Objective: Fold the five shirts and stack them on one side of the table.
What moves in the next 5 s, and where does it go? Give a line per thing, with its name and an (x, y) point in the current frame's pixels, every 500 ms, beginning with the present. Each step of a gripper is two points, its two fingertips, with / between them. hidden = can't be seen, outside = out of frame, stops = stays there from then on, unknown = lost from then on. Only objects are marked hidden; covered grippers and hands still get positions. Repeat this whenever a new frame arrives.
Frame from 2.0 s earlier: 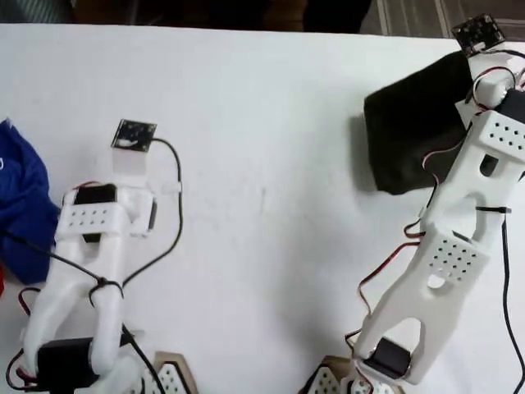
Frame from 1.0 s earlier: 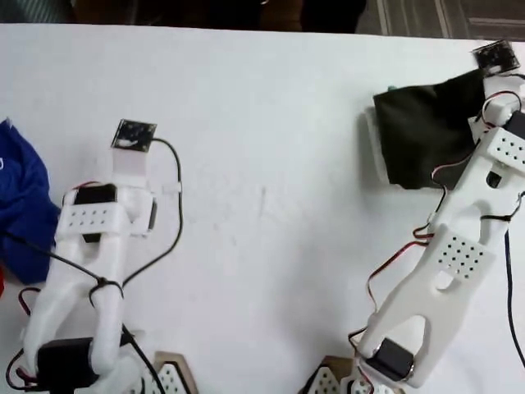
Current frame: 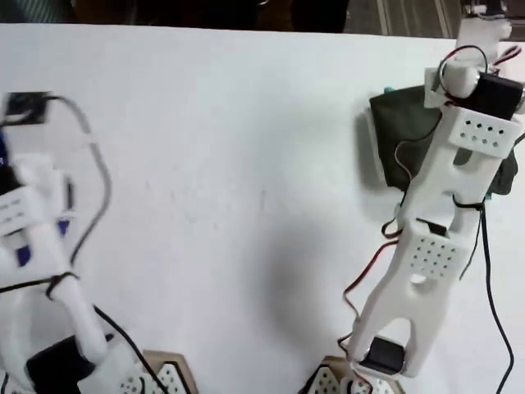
blue T-shirt with white print: (16, 207) (16, 207) (16, 207) (16, 207) (16, 207) (26, 204) (90, 178) (197, 193) (178, 215) (167, 228) (167, 228)
left gripper: (49, 204)/(61, 202) (30, 230)/(48, 227) (8, 194)/(35, 185) (23, 178)/(56, 166) (37, 175)/(51, 170) (24, 154)/(31, 151) (94, 122)/(102, 120) (162, 109)/(172, 110) (118, 179)/(127, 180) (100, 211)/(119, 214) (143, 197)/(180, 215)
right gripper: (431, 92)/(456, 93) (390, 97)/(414, 94) (376, 171)/(402, 164) (374, 207)/(399, 200) (371, 220)/(396, 214) (367, 222)/(392, 216) (389, 219)/(413, 217) (417, 231)/(439, 231) (394, 227)/(416, 226) (377, 224)/(399, 222) (371, 225)/(393, 221)

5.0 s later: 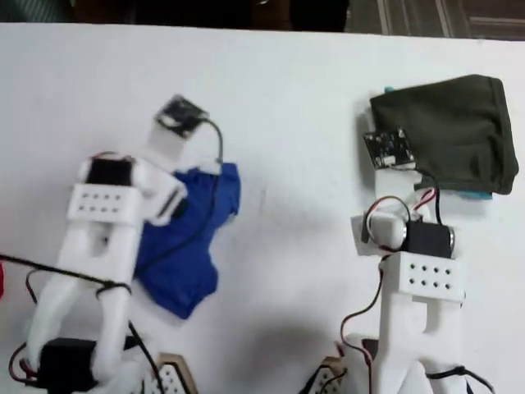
blue T-shirt with white print: (167, 228) (167, 228) (167, 228) (157, 224) (150, 220) (148, 218) (145, 215) (154, 209) (183, 182) (220, 142) (240, 112)
left gripper: (143, 197)/(180, 215) (147, 195)/(186, 219) (153, 181)/(161, 185) (115, 165)/(123, 167) (84, 158)/(92, 159) (63, 163)/(71, 163) (43, 169)/(50, 167) (42, 177)/(50, 175) (67, 159)/(75, 156) (75, 106)/(82, 103) (59, 63)/(66, 61)
right gripper: (371, 225)/(393, 221) (372, 225)/(394, 221) (371, 225)/(393, 221) (294, 234)/(314, 222) (237, 239)/(255, 225) (212, 239)/(225, 229) (186, 240)/(194, 232) (206, 207)/(213, 201) (283, 135)/(290, 131) (340, 55)/(349, 53) (360, 4)/(372, 2)

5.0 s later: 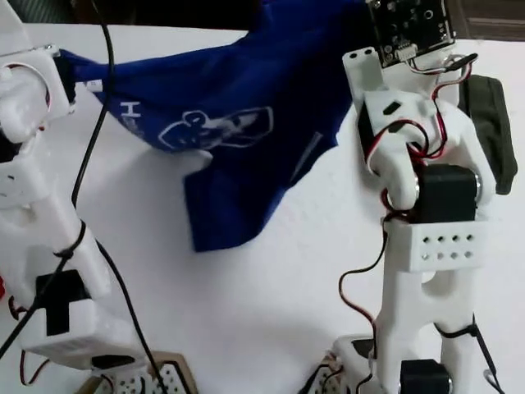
blue T-shirt with white print: (240, 112) (252, 102) (242, 137) (226, 184) (223, 193) stops
left gripper: (59, 63)/(66, 61) (43, 41)/(51, 39) (80, 97)/(88, 94) (106, 184)/(115, 183) (88, 200)/(109, 199) (80, 211)/(108, 229) (95, 213)/(110, 225) (98, 205)/(107, 208) (93, 212)/(105, 214) (93, 229)/(120, 237) (96, 228)/(125, 233)
right gripper: (360, 4)/(372, 2) (388, 1)/(405, 0) (345, 37)/(358, 35) (304, 150)/(313, 145) (308, 196)/(316, 192) (321, 203)/(328, 198) stops

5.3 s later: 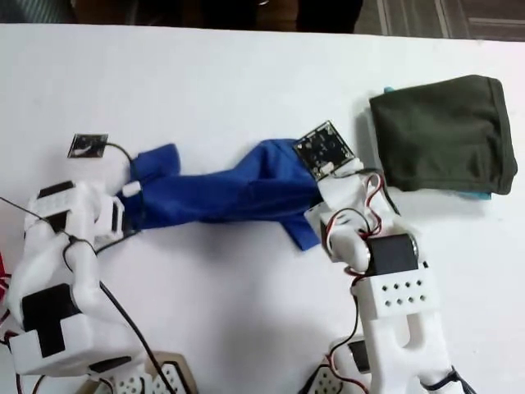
blue T-shirt with white print: (222, 195) (222, 195) (222, 195) (222, 195) (224, 193) (233, 184) (227, 183) (221, 188) (219, 189) (219, 189) (220, 185)
left gripper: (98, 228)/(128, 231) (98, 236)/(126, 236) (95, 230)/(122, 227) (96, 231)/(122, 227) (96, 221)/(105, 220) (82, 168)/(90, 166) (78, 151)/(86, 149) (85, 191)/(94, 190) (80, 201)/(89, 198) stops
right gripper: (321, 203)/(328, 198) (321, 203)/(328, 198) (321, 203)/(328, 198) (321, 203)/(328, 198) (326, 191)/(334, 187) (358, 128)/(366, 125) (360, 88)/(370, 85) (247, 145)/(266, 134) (199, 159)/(217, 147) (196, 166)/(207, 158) (202, 146)/(209, 141)

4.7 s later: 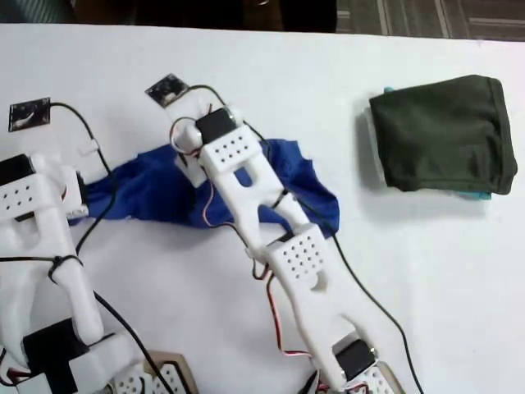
blue T-shirt with white print: (218, 189) (221, 182) (234, 159) (255, 152) (250, 164) (249, 190) (267, 191) (276, 209) (284, 227) (270, 196) (258, 174)
left gripper: (77, 199)/(86, 197) (77, 199)/(86, 197) (82, 166)/(91, 163) (74, 130)/(83, 127) (35, 134)/(45, 131) (26, 143)/(38, 139) (5, 158)/(16, 154) (14, 174)/(27, 172) (24, 190)/(37, 190) (88, 145)/(98, 144) (117, 103)/(126, 102)
right gripper: (195, 168)/(203, 163) (206, 131)/(213, 126) (276, 67)/(285, 63) (359, 61)/(371, 61) (397, 80)/(412, 80) (425, 110)/(441, 108) (471, 94)/(491, 89) (488, 119)/(507, 113) (505, 144)/(523, 138) (402, 50)/(415, 46) (352, 8)/(361, 6)

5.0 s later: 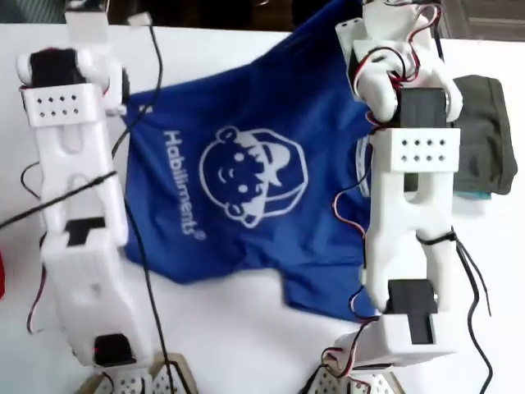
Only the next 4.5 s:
blue T-shirt with white print: (258, 174) (250, 171) (253, 170) (261, 166) (257, 179) (253, 193) (249, 197) (246, 186) (243, 175) (244, 179)
left gripper: (117, 103)/(126, 102) (124, 103)/(133, 102) (114, 112)/(123, 110) (89, 117)/(98, 115) (68, 138)/(78, 136) (47, 160)/(57, 158) (45, 163)/(56, 161) (73, 137)/(82, 136) (100, 112)/(109, 111) (117, 121)/(127, 120)
right gripper: (352, 8)/(361, 6) (338, 36)/(347, 34) (354, 33)/(364, 30) (391, 16)/(403, 14) (393, 27)/(405, 25) (394, 37)/(407, 37) (385, 46)/(398, 45) (362, 51)/(373, 50) (339, 57)/(348, 55) (330, 80)/(338, 78)

